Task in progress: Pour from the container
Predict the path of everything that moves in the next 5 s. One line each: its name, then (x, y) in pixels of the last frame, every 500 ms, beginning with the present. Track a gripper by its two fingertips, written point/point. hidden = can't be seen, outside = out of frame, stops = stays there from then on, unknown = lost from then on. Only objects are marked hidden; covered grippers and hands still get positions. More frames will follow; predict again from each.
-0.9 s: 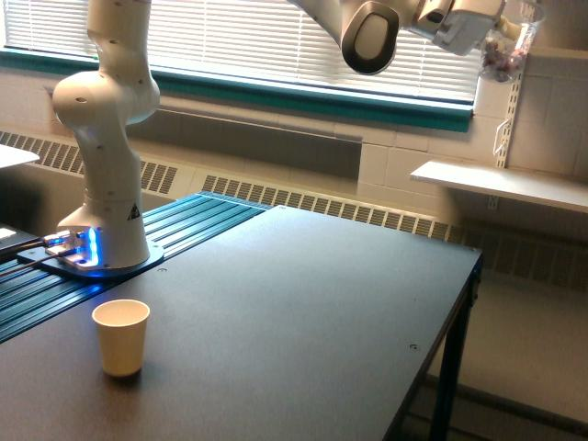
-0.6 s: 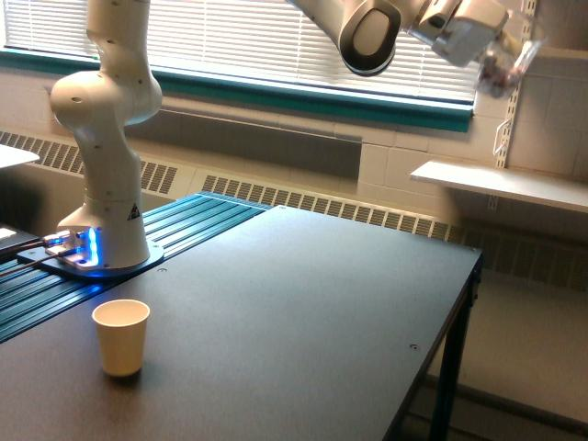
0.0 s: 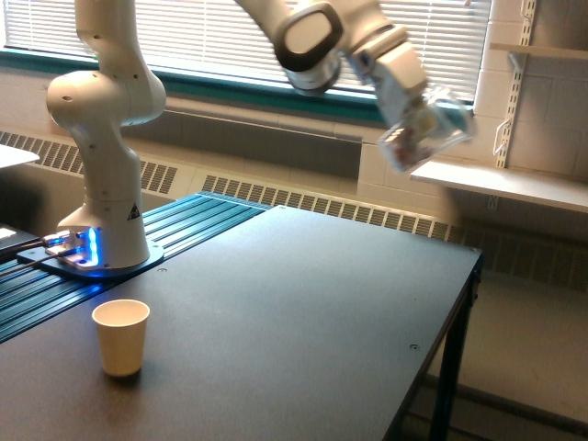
clear plastic cup: (426, 129) (326, 178) (260, 198) (211, 189) (180, 184) (151, 205) (122, 226) (98, 243) (92, 249) (97, 248) (105, 246)
wrapped candies: (406, 145) (310, 190) (244, 209) (197, 198) (165, 192) (139, 209) (112, 226) (86, 243) (79, 248) (85, 247) (95, 245)
gripper: (429, 132)/(428, 133) (339, 174)/(340, 175) (268, 201)/(270, 201) (215, 193)/(218, 192) (182, 188)/(185, 188) (152, 197)/(155, 196) (111, 217)/(115, 216) (88, 237)/(93, 237) (80, 242)/(85, 241) (90, 240)/(95, 240) (100, 238)/(105, 237)

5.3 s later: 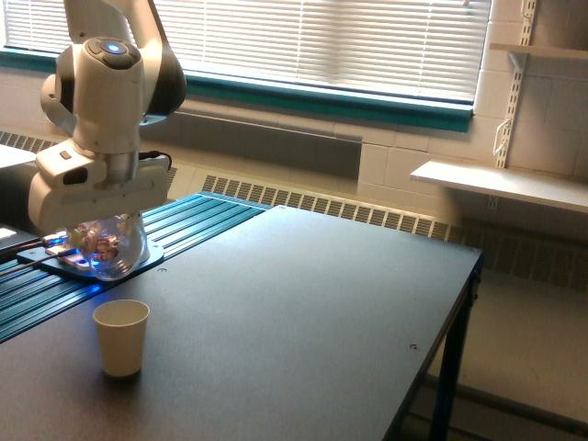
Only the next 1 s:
wrapped candies: (100, 243) (106, 261) (118, 329)
gripper: (99, 237)/(104, 236) (91, 233)/(97, 232) (87, 235)/(92, 234)

